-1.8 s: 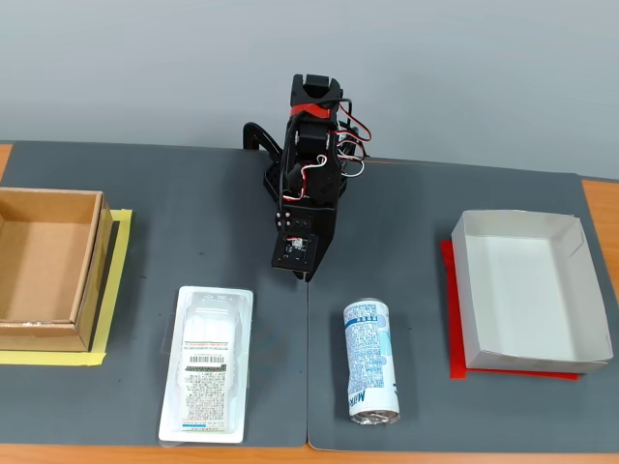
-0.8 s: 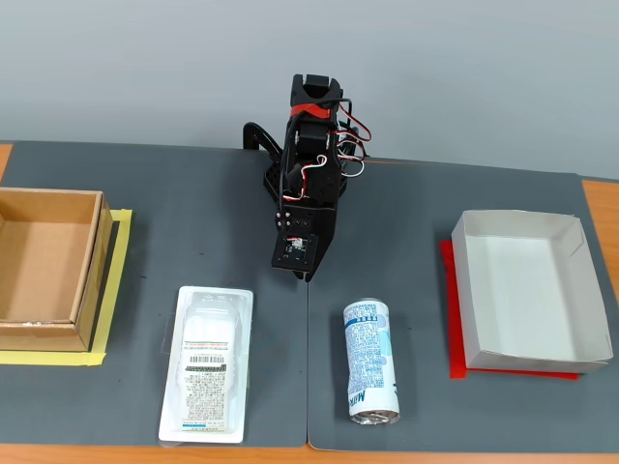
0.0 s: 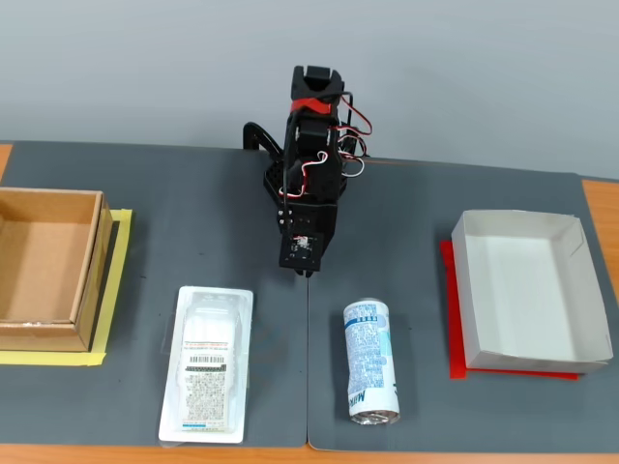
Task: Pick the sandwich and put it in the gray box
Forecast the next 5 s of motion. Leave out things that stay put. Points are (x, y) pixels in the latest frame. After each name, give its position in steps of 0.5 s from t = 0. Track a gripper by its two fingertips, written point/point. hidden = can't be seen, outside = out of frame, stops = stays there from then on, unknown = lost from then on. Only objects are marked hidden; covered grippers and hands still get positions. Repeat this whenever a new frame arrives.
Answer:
gripper: (303, 276)/(303, 276) (303, 280)/(303, 280) (267, 289)/(267, 289) (229, 293)/(229, 293) (211, 318)/(211, 318) (224, 327)/(181, 324) (237, 332)/(180, 331) (239, 338)/(184, 339) (232, 351)/(179, 352) (223, 353)/(189, 353) (229, 346)/(217, 346)

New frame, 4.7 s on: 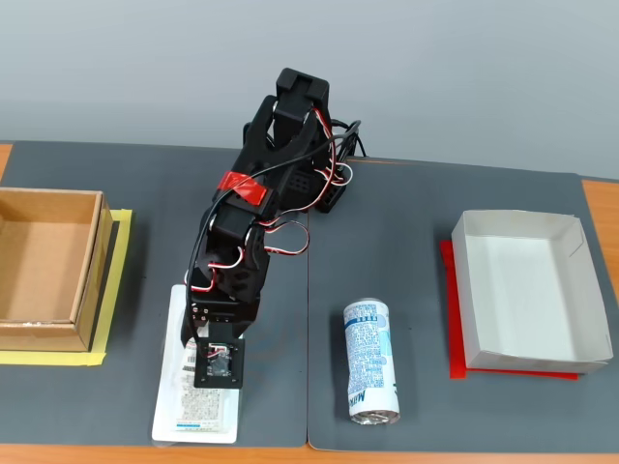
sandwich in white plastic package: (199, 364) (197, 363) (230, 361) (308, 372) (416, 340) (523, 292) (568, 273) (577, 275) (578, 279) (566, 285) (563, 286)
gripper: (223, 353)/(207, 353) (230, 346)/(218, 346) (243, 345)/(231, 345) (313, 340)/(300, 341) (414, 307)/(402, 311) (510, 262)/(501, 269) (573, 244)/(568, 252) (594, 244)/(592, 252) (591, 251)/(589, 260) (578, 256)/(575, 266) (576, 255)/(572, 269)

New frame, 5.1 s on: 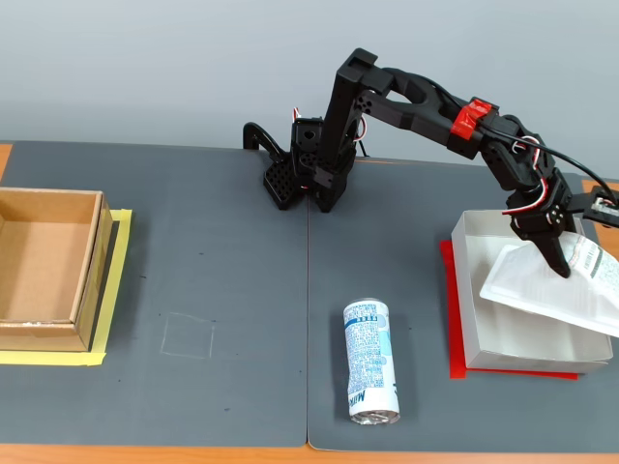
sandwich in white plastic package: (563, 286) (545, 299) stops
gripper: (576, 255)/(572, 269) (576, 255)/(570, 282) (572, 264)/(571, 269) (526, 284)/(526, 284) (391, 280)/(391, 280) (330, 275)/(330, 275) (318, 273)/(318, 273) stops

